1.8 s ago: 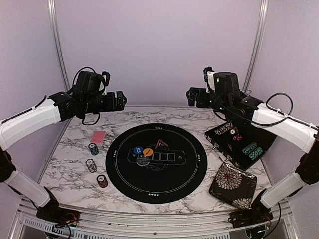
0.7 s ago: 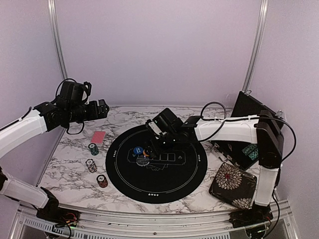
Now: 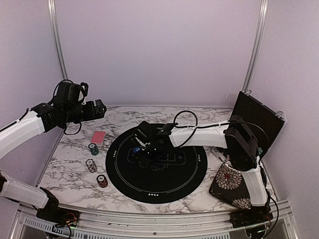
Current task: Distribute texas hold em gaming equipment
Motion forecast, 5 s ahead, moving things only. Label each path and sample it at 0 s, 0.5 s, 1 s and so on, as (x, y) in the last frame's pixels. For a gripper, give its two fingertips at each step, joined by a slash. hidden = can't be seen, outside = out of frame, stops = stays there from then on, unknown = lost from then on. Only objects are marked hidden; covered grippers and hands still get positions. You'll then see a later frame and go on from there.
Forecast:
clear round dealer button: (143, 161) (138, 160) (132, 159) (125, 156) (122, 155) stops
right gripper: (145, 166)/(137, 159) (140, 165)/(132, 158) (133, 164)/(125, 156) (125, 162)/(119, 154) (122, 162)/(115, 152) (125, 156)/(118, 146) (134, 143)/(128, 134) (149, 142)/(143, 135) (146, 143)/(140, 136) (141, 150)/(134, 144) (140, 154)/(133, 148)

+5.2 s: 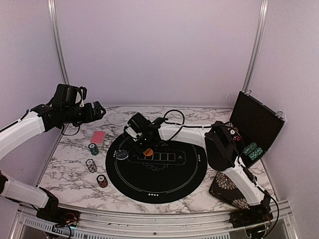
right gripper: (140, 154)/(134, 148) (140, 154)/(135, 148) (141, 154)/(135, 148) (142, 152)/(136, 146) (149, 146)/(144, 141) (160, 140)/(154, 136) (162, 140)/(156, 137) (163, 144)/(157, 141) (163, 143)/(157, 140) (162, 139)/(156, 136) (163, 139)/(157, 136)

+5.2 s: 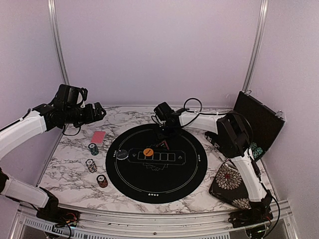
orange big blind button: (148, 152) (148, 152) (148, 152) (148, 152) (149, 153) (152, 158) (153, 167) (154, 175) (154, 186) stops
left gripper: (105, 114)/(107, 112) (105, 114)/(107, 112) (105, 115)/(107, 112) (105, 115)/(107, 112) (105, 115)/(107, 112) (105, 115)/(107, 113) (105, 117)/(107, 115) (105, 119)/(107, 116) stops
right gripper: (164, 139)/(158, 136) (159, 144)/(152, 141) (150, 146)/(143, 141) (150, 153)/(143, 150) (151, 155)/(144, 152) (153, 161)/(147, 157) (154, 170)/(148, 165) (154, 179)/(148, 173) (153, 189)/(148, 183) (153, 188)/(148, 182) (155, 174)/(149, 168)

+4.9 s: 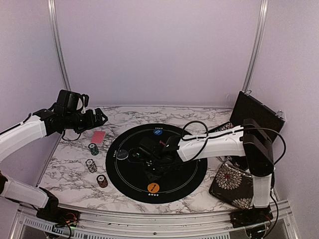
red and black triangular marker: (162, 146) (162, 146) (167, 149) (177, 154) (183, 160) (188, 167) stops
left gripper: (106, 121)/(108, 118) (107, 119)/(109, 117) (107, 119)/(110, 117) (108, 119)/(110, 117) (108, 119)/(110, 117) (108, 119)/(111, 117) (102, 126)/(105, 123) (95, 137)/(99, 135) (93, 140)/(99, 139) (91, 143)/(99, 141) (88, 145)/(99, 144)
right gripper: (153, 181)/(147, 175) (162, 155)/(155, 151) (170, 149)/(163, 145) (178, 156)/(172, 152) (183, 163)/(177, 158) (188, 169)/(182, 164) (184, 154)/(178, 149) (179, 137)/(174, 130) (177, 131)/(171, 125) stops

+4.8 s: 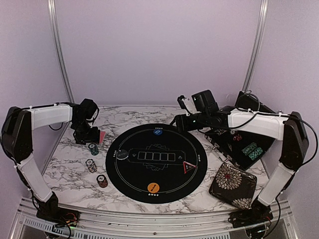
small stack of green poker chips: (93, 147) (93, 147) (93, 147) (93, 147) (93, 147) (93, 146) (93, 145) (102, 141) (115, 137) (133, 138) (136, 140)
left gripper: (89, 144)/(99, 143) (87, 147)/(98, 145) (88, 148)/(98, 146) (88, 148)/(98, 146) (88, 148)/(98, 146) (88, 147)/(98, 145) (88, 146)/(98, 144) (98, 142)/(107, 141) (111, 138)/(120, 137) (128, 139)/(138, 138) (131, 140)/(141, 139)
right gripper: (175, 130)/(170, 124) (176, 131)/(171, 125) (177, 132)/(172, 126) (178, 132)/(173, 126) (178, 132)/(173, 126) (178, 132)/(173, 126) (178, 132)/(173, 126) (178, 133)/(173, 126) (179, 135)/(174, 128) (181, 141)/(176, 134) (183, 143)/(178, 135)

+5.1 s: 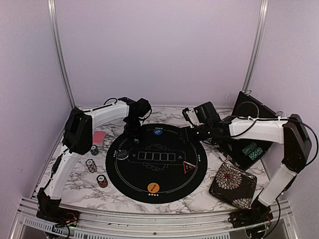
left gripper: (132, 140)/(141, 139) (132, 140)/(143, 139) (128, 123)/(143, 125) (116, 113)/(126, 112) (108, 107)/(115, 105) stops
right gripper: (183, 143)/(178, 136) (183, 143)/(178, 136) (170, 140)/(164, 133) (151, 143)/(146, 136) (139, 146)/(133, 139) (139, 145)/(133, 139) (138, 145)/(133, 139) (138, 145)/(133, 139) (139, 145)/(134, 139) (142, 142)/(137, 136) (148, 138)/(143, 132)

